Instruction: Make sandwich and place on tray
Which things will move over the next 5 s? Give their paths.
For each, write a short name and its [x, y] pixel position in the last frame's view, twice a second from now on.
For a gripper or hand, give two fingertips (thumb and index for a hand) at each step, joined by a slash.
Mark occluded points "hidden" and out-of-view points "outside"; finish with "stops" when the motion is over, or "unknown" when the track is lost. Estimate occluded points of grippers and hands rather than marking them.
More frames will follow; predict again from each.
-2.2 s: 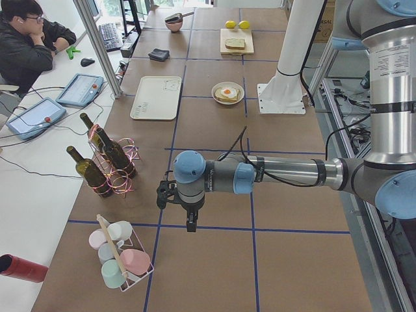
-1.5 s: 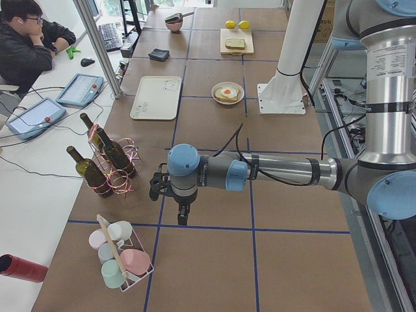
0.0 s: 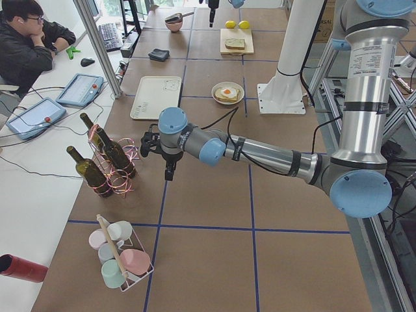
robot's left gripper: [170, 177]/[175, 157] [185, 148]/[186, 130] [194, 126]/[193, 110] [196, 120]/[195, 104] stops
robot's right gripper: [212, 27]/[213, 22] [219, 34]/[221, 29] [227, 35]/[228, 30] [232, 38]/[232, 33] [234, 40]/[234, 36] [236, 41]/[235, 38] stops

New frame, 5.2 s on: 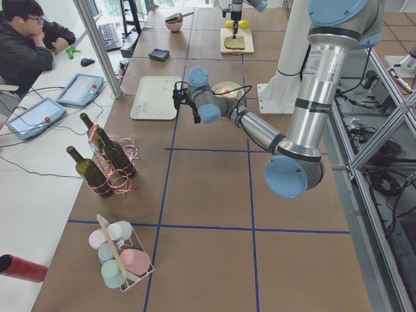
plain bread slice: [234, 43] [228, 38] [227, 52] [227, 68] [226, 84] [226, 87] [226, 89] hidden hidden hidden hidden
robot's left gripper: [196, 121]/[195, 105] [196, 123]/[195, 107] [196, 125]/[194, 109] [195, 127]/[193, 111] [195, 127]/[193, 111] [195, 127]/[193, 111] [195, 127]/[193, 111] [200, 121]/[198, 106] [212, 114]/[210, 101] [223, 108]/[221, 97] [229, 108]/[228, 100]
robot's right gripper: [234, 38]/[234, 37] [225, 34]/[225, 34] [217, 49]/[217, 49] [226, 72]/[226, 72] [227, 81]/[227, 81] [227, 83]/[227, 82] [225, 83]/[226, 80] [219, 73]/[221, 67] [215, 60]/[215, 51] [211, 51]/[210, 43] [210, 45]/[208, 37]

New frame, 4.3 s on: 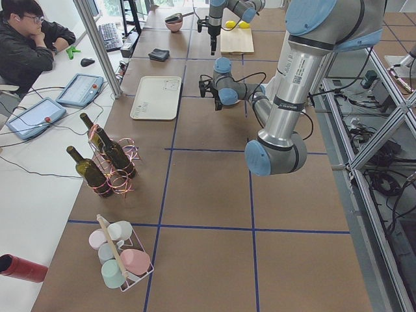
plain bread slice: hidden hidden [226, 90] [225, 89] [224, 88] [220, 86] [210, 82] [200, 78] [184, 80] [167, 83] [160, 87]
round white plate: hidden hidden [228, 93] [227, 93] [226, 92] [222, 90] [213, 85] [204, 81] [188, 82] [171, 85] [164, 89]
bread slice with fried egg: hidden hidden [227, 94] [226, 93] [225, 93] [221, 91] [212, 86] [203, 82] [187, 84] [170, 86] [163, 90]
human hand on the left: [36, 33]/[42, 33] [36, 34]/[41, 33] [36, 35]/[41, 34] [37, 32]/[41, 30] [38, 27]/[42, 23] [40, 23]/[43, 19] [42, 24]/[45, 21] [44, 26]/[47, 22] [44, 25]/[46, 20] [43, 23]/[44, 17] [42, 23]/[43, 17]
robot's left gripper: [218, 110]/[216, 98] [228, 108]/[226, 98] [230, 108]/[228, 101] [229, 109]/[228, 103] [228, 106]/[228, 105] [228, 99]/[228, 99] [228, 89]/[228, 88] [215, 90]/[215, 90] [195, 92]/[194, 92] [180, 94]/[180, 93] [170, 99]/[170, 98]
robot's right gripper: [213, 55]/[212, 46] [210, 47]/[209, 39] [209, 44]/[208, 36] [209, 43]/[208, 35] [209, 43]/[208, 35] [208, 40]/[206, 33] [208, 38]/[206, 30] [207, 27]/[204, 20] [204, 15]/[202, 9] [203, 8]/[200, 2] [201, 8]/[199, 2]

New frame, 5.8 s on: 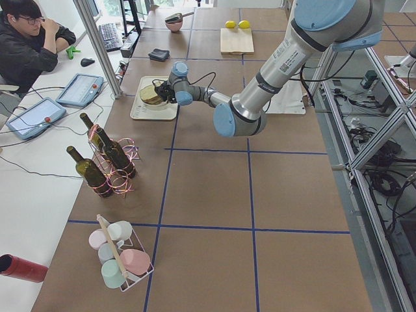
human hand on the left: [41, 23]/[42, 19] [41, 24]/[42, 19] [39, 23]/[39, 18] [37, 22]/[35, 17] [35, 23]/[31, 18] [34, 25]/[29, 20] [36, 23]/[32, 17] [38, 21]/[35, 14] [38, 21]/[36, 13] [40, 21]/[38, 14] [41, 22]/[42, 16]
robot's left gripper: [168, 102]/[167, 101] [176, 107]/[168, 96] [183, 109]/[177, 95] [176, 123]/[175, 109] [162, 159]/[167, 143] [169, 203]/[178, 183] [186, 222]/[192, 200] [188, 227]/[194, 204] stops
robot's right gripper: [200, 6]/[198, 1] [200, 5]/outside [205, 5]/outside [210, 2]/outside stops

